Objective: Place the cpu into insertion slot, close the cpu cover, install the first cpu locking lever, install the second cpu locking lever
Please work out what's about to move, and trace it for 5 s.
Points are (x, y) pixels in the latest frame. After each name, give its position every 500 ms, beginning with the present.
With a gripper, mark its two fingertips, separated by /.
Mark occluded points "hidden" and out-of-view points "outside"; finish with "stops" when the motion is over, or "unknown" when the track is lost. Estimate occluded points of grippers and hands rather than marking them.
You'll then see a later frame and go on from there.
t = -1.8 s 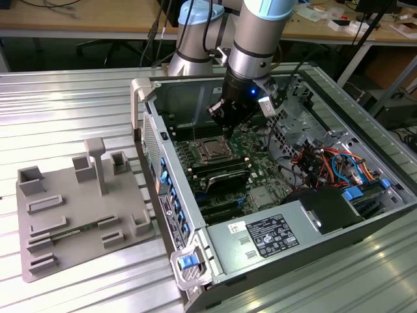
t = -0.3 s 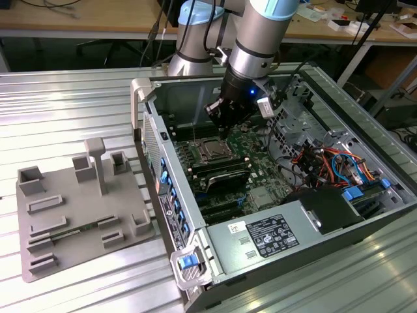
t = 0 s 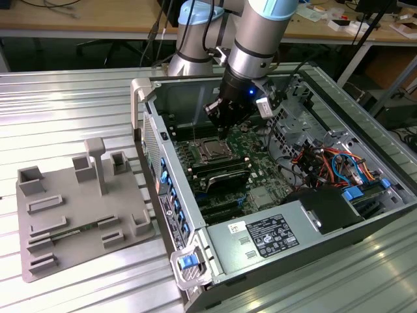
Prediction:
gripper: (223, 134)/(223, 134) (218, 134)/(218, 134) (216, 133)/(216, 133) (216, 131)/(216, 131) (216, 129)/(216, 129) (216, 128)/(216, 128) (216, 127)/(216, 127) (216, 126)/(216, 126) stops

